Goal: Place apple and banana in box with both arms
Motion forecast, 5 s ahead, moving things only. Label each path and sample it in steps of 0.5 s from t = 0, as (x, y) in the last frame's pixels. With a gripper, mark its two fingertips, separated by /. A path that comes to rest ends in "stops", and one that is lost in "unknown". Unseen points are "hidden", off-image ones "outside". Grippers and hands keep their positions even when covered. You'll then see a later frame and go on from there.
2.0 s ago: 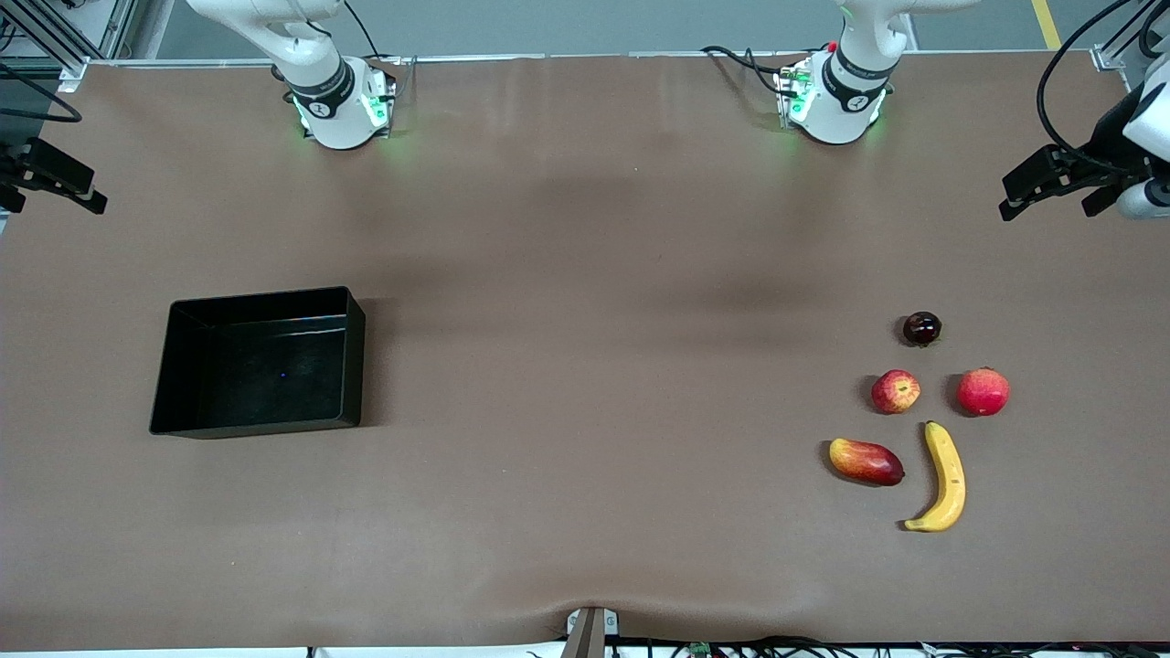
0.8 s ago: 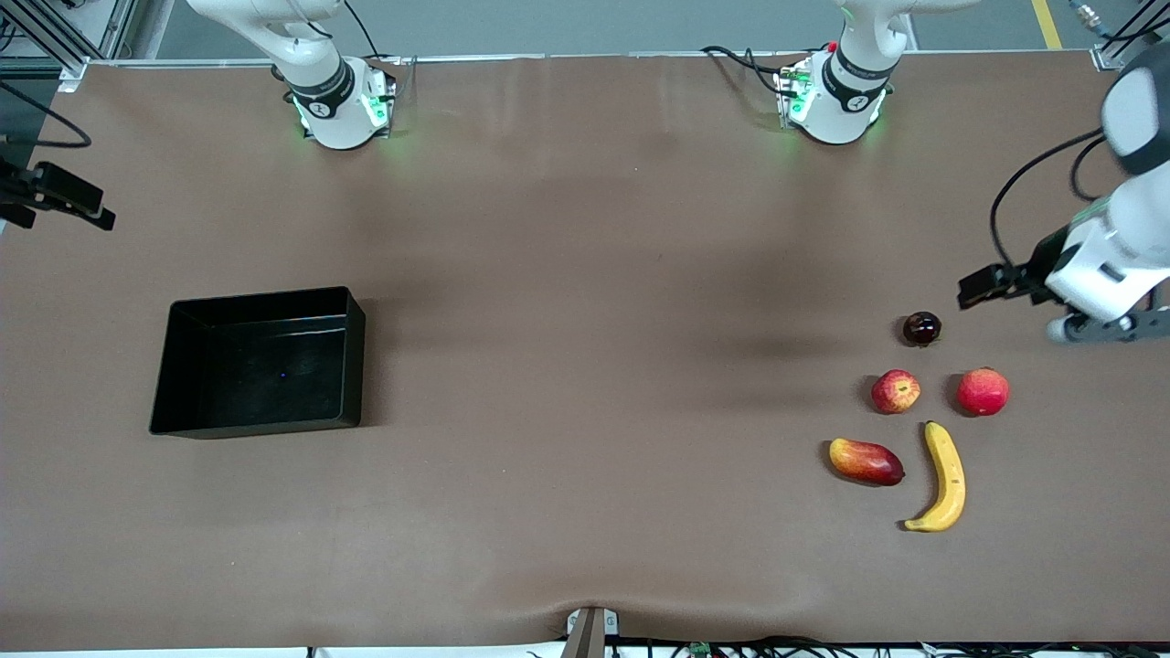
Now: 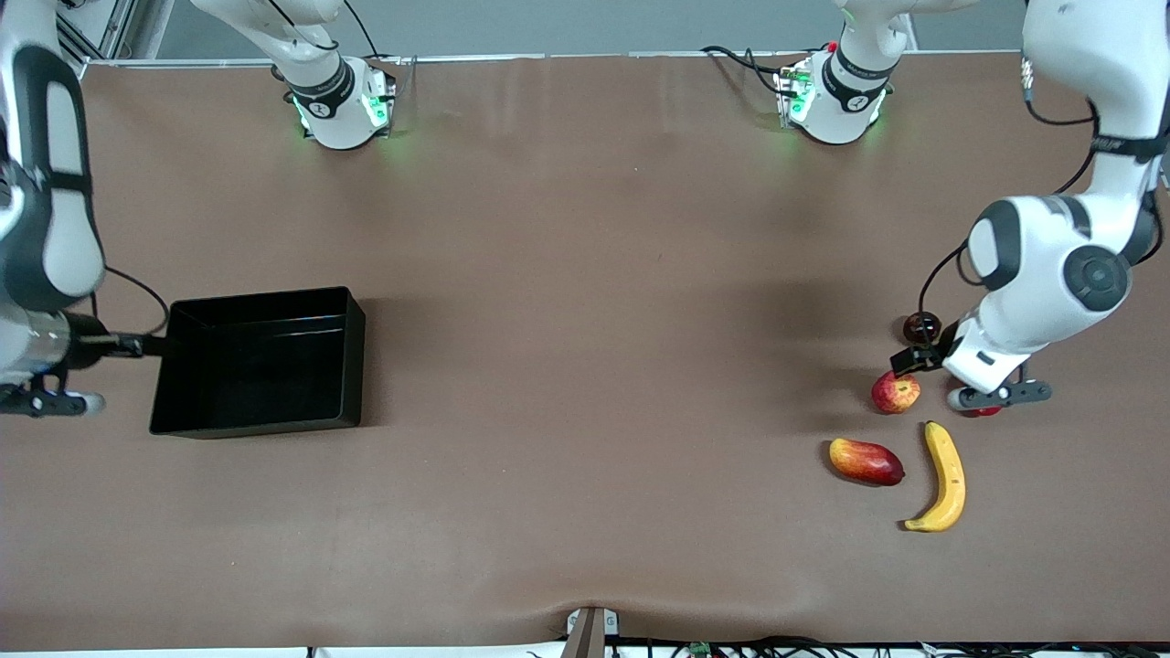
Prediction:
black box: (260, 362) (260, 362) (261, 365) (286, 361) (339, 347) (427, 341) (536, 341) (621, 339) (629, 335) stops
red-yellow apple: (896, 391) (896, 391) (901, 392) (917, 387) (947, 375) (943, 364) (919, 354) (878, 345) (777, 344) (690, 338) hidden
robot's left gripper: (898, 373)/(949, 368) (879, 393)/(926, 386) (882, 396)/(916, 390) (899, 397)/(932, 391) (934, 383)/(973, 377) (946, 370)/(987, 364) (934, 356)/(975, 345) (853, 353)/(893, 342) (750, 350)/(789, 341) (670, 339)/(708, 332) (668, 323)/(702, 316)
robot's right gripper: (120, 346)/(175, 348) (124, 367)/(174, 366) (174, 357)/(190, 357) (181, 356)/(183, 356) (224, 342)/(227, 341) (367, 342)/(369, 342) (473, 335)/(475, 335) (539, 320)/(541, 320) (527, 334)/(554, 334) (435, 347)/(492, 350) (275, 345)/(335, 356)

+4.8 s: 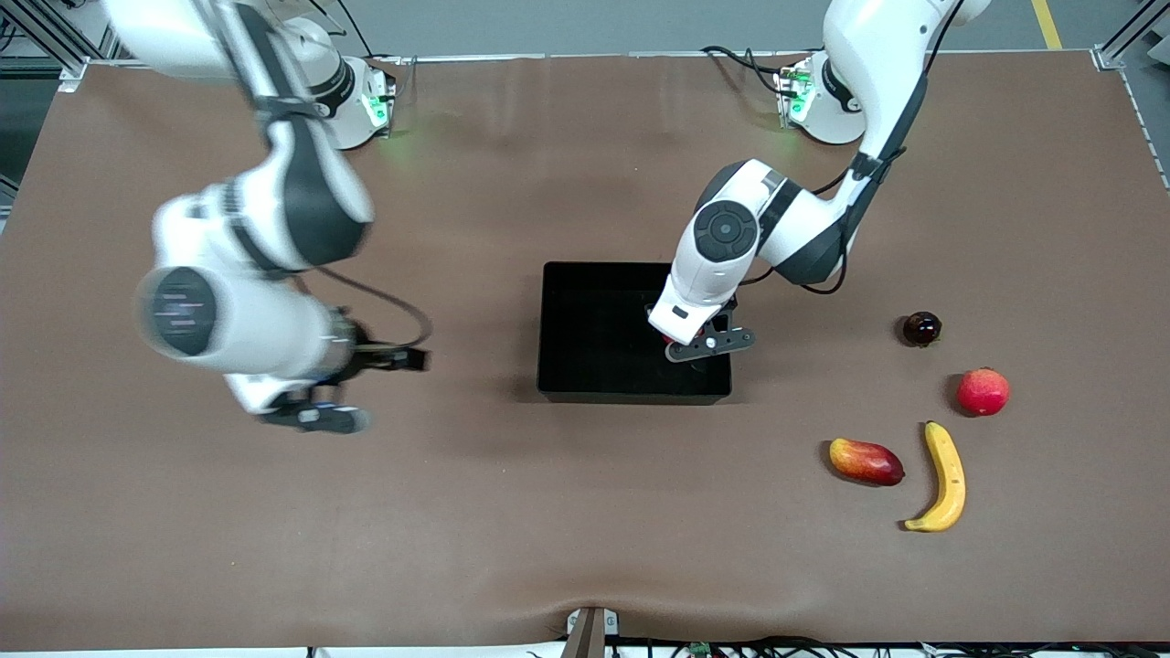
yellow banana: (945, 479) (945, 479) (945, 479) (945, 479) (945, 479) (945, 479) (946, 479) (946, 477) (860, 435) (774, 394) (689, 353)
robot's left gripper: (663, 327)/(698, 320) (665, 322)/(699, 316) (655, 324)/(696, 317) (704, 364)/(755, 350) (860, 425)/(915, 418) (925, 472)/(980, 472) (927, 475)/(969, 476) (953, 481)/(972, 481) (966, 466)/(987, 467) (840, 411)/(861, 409) (685, 346)/(705, 341)
robot's right gripper: (357, 357)/(415, 364) (170, 316)/(231, 331) (56, 234)/(127, 241) (28, 192)/(106, 200) (34, 197)/(114, 203) stops

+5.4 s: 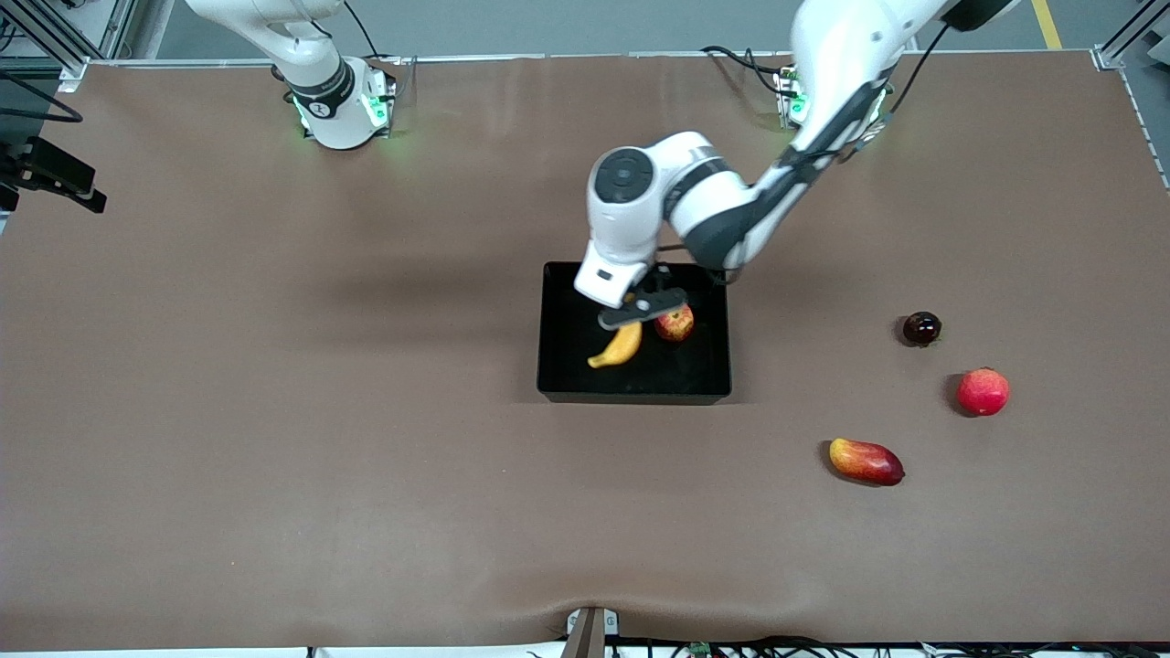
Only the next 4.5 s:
robot's left gripper: (615, 306)/(633, 301) (597, 311)/(614, 306) (588, 326)/(615, 318) (685, 388)/(739, 367) (825, 385)/(886, 360) (884, 329)/(957, 313) (942, 259)/(1016, 254) (938, 201)/(1011, 197) (958, 201)/(1033, 197) (978, 217)/(1055, 212)

